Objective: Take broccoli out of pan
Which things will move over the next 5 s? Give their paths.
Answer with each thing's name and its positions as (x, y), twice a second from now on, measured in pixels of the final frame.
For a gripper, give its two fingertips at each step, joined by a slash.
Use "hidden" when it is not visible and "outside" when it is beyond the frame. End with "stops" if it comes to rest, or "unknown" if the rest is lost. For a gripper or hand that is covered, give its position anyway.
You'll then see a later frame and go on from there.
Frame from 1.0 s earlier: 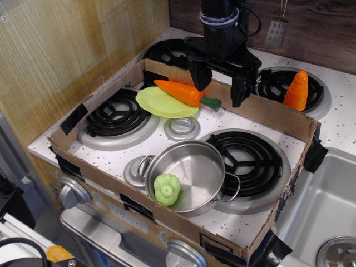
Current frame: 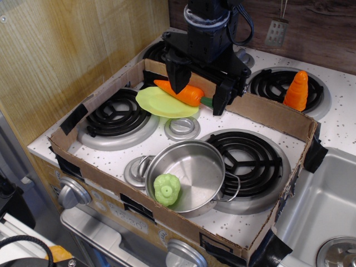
green toy broccoli: (167, 189) (167, 189) (167, 189) (167, 189) (166, 189) (165, 186) (164, 170) (142, 128) (123, 115) (120, 108) (116, 108)
black robot gripper: (177, 93)/(217, 115) (165, 141)/(210, 160) (159, 171)/(203, 189) (149, 181)/(194, 198) (146, 188)/(181, 203) (151, 186)/(169, 195) (151, 170)/(168, 177) (129, 128)/(142, 136) (113, 115)/(120, 121) (100, 105)/(116, 125) (89, 73)/(108, 101)

